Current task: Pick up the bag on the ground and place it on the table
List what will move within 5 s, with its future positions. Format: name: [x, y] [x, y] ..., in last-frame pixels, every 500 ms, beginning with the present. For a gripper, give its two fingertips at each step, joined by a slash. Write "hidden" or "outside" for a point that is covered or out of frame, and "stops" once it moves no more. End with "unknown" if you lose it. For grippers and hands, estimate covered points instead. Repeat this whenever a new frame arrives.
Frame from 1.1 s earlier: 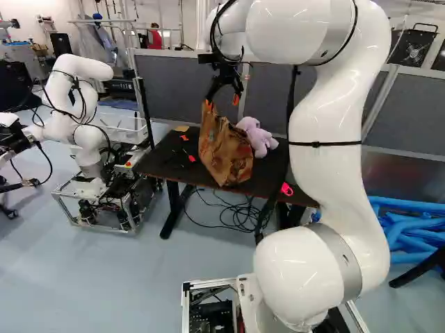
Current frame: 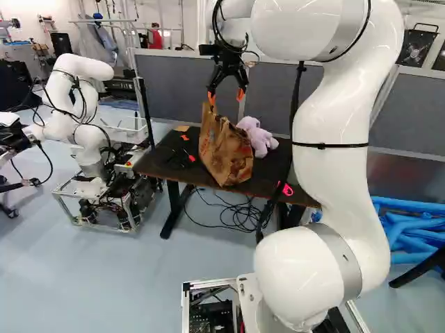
robot's right gripper: [213, 105]/[238, 101] [213, 105]/[238, 101] [213, 105]/[238, 101] [213, 105]/[238, 101] [213, 105]/[238, 101] [213, 105]/[238, 101] [213, 105]/[238, 101] [213, 106]/[238, 102] [214, 109]/[238, 105] [214, 114]/[239, 109] [216, 119]/[240, 114]

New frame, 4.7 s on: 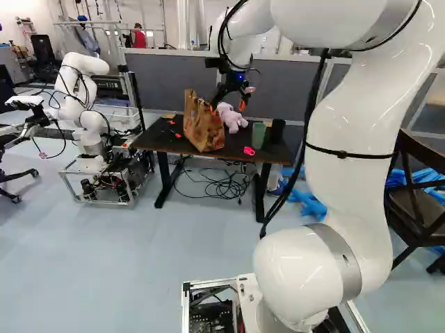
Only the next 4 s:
robot's right gripper: [215, 116]/[239, 111] [216, 121]/[241, 116] [219, 128]/[245, 123] [222, 134]/[249, 131] [225, 140]/[253, 137] [227, 144]/[256, 142] [229, 147]/[259, 146] [230, 149]/[260, 148] unknown

